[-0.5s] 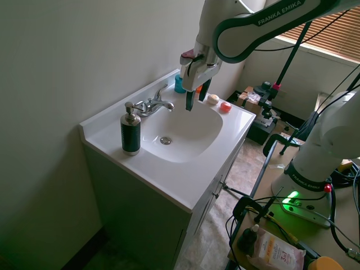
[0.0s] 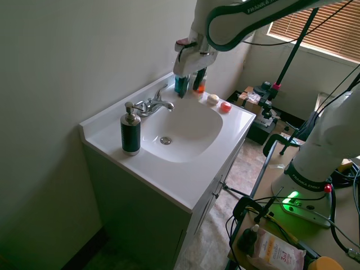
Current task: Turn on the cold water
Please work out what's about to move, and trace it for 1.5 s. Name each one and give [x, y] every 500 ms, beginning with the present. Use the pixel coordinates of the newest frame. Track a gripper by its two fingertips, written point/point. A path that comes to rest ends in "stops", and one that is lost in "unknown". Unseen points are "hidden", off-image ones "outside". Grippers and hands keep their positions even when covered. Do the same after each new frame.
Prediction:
robot gripper: [181, 97]/[195, 90] [163, 82]/[178, 75] [160, 83]/[175, 76] [165, 89]/[179, 82]

